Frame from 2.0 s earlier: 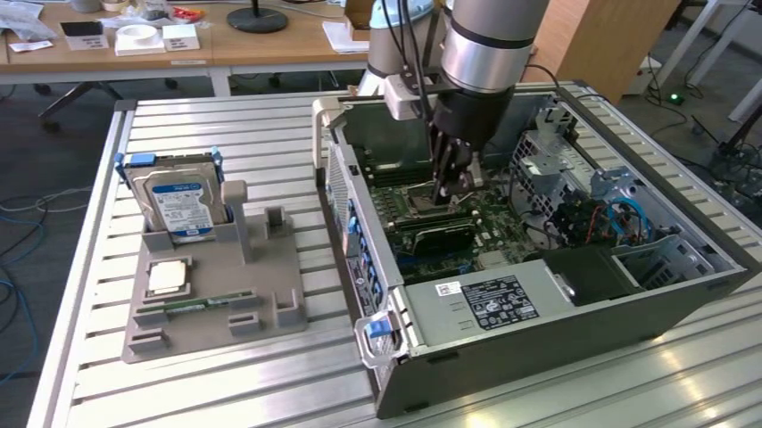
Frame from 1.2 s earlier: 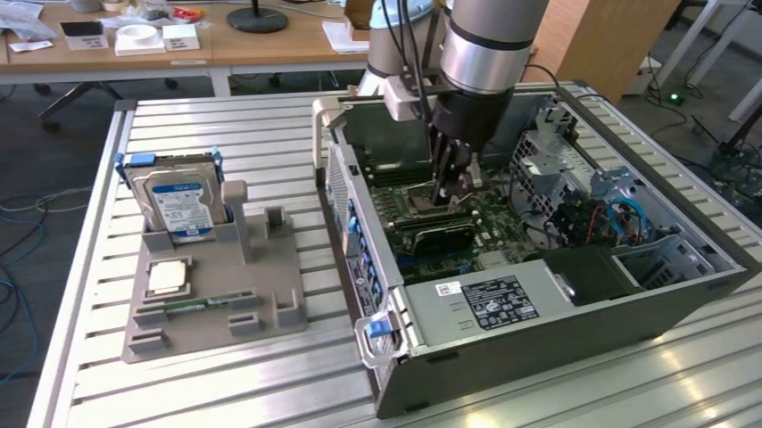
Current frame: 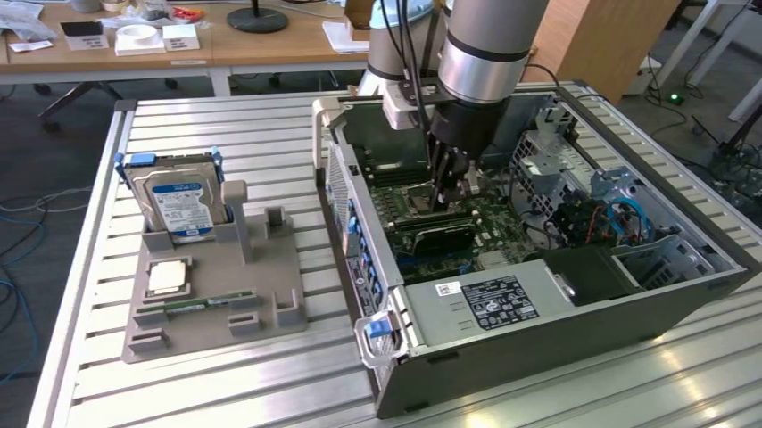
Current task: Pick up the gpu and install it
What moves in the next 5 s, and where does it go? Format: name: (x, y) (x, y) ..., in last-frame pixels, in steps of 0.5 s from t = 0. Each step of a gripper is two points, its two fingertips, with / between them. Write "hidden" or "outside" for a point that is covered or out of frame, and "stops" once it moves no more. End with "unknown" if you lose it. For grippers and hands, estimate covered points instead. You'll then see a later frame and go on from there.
gripper: (437, 208)/(437, 209) (437, 209)/(437, 209) (436, 211)/(436, 212) (435, 214)/(435, 214) (434, 218)/(434, 218) stops

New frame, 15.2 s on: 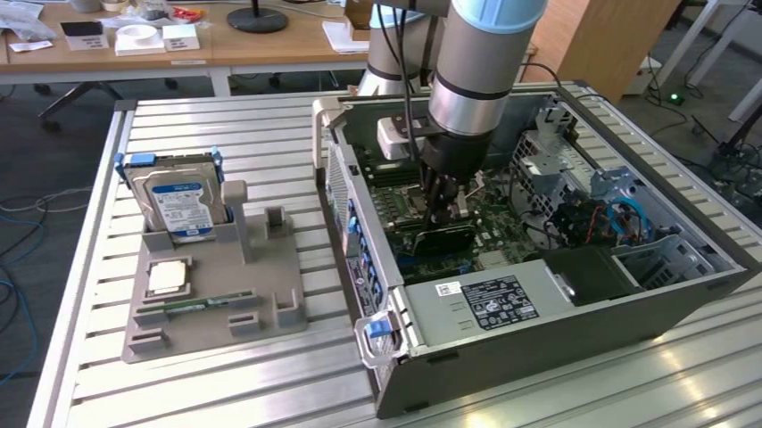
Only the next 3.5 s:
gripper: (430, 228)/(430, 228) (430, 228)/(430, 228) (430, 226)/(431, 227) (432, 222)/(432, 222) (434, 216)/(434, 216) (437, 207)/(437, 208) (440, 197)/(440, 197) (442, 191)/(442, 192)

